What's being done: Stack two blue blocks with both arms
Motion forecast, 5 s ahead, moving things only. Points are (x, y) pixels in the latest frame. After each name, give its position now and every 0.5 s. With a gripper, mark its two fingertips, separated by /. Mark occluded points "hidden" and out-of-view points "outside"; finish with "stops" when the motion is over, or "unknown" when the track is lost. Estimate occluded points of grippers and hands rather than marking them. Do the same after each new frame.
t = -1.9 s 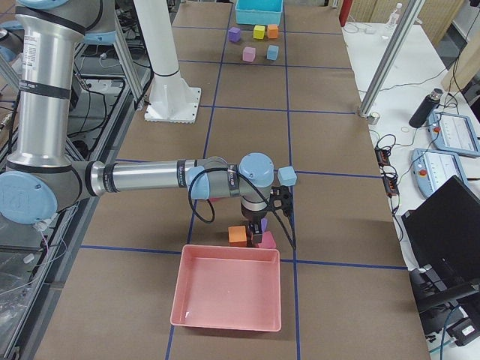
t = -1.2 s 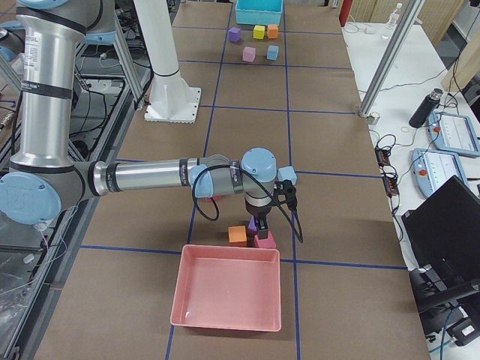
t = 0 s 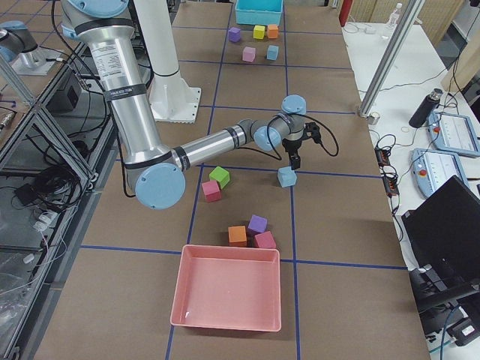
light blue block: (287, 176) (287, 176) (287, 173) (289, 169) (291, 157) (281, 121) (267, 102) (260, 102) stops
robot's right gripper: (288, 153)/(294, 169) (288, 161)/(295, 177) (286, 169)/(293, 185) (284, 171)/(290, 184) (290, 154)/(294, 164) (283, 114)/(283, 123) (264, 97)/(263, 105) (257, 100)/(256, 106) (258, 100)/(258, 107) (267, 88)/(266, 100) (290, 86)/(291, 99)

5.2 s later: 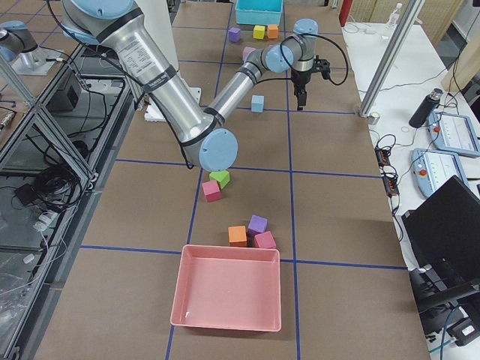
light blue block: hidden (272, 52) (272, 52) (272, 52) (272, 52) (272, 52) (272, 52) (274, 53) (276, 54) (279, 56) (277, 63)
robot's left gripper: outside outside outside/(284, 4) (282, 19)/(279, 25) (274, 37)/(274, 43) (273, 45)/(272, 52) (273, 46)/(271, 53) (275, 48)/(274, 55) (276, 52)/(275, 56) (279, 53)/(278, 57) (283, 61)/(283, 66)
robot's right gripper: (296, 96)/(299, 111) (297, 147)/(304, 166) (267, 203)/(273, 226) (251, 225)/(256, 251) (249, 228)/(252, 254) stops

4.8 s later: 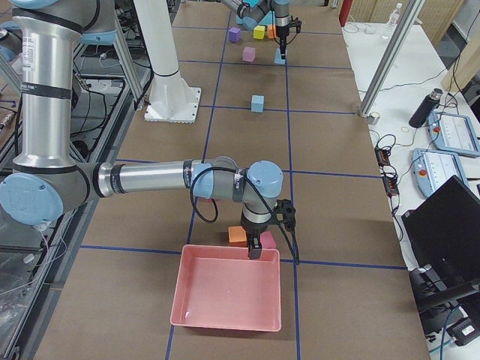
light blue block: (281, 56) (273, 69) (265, 82) (259, 91) (258, 93) stops
robot's left gripper: (284, 55)/(283, 59) (279, 69)/(279, 74) (265, 83)/(265, 89) (264, 89)/(264, 95) (262, 91)/(262, 97) (261, 92)/(260, 98) (261, 90)/(260, 99) (264, 76)/(263, 86) (276, 46)/(273, 55) (287, 11)/(281, 20) outside

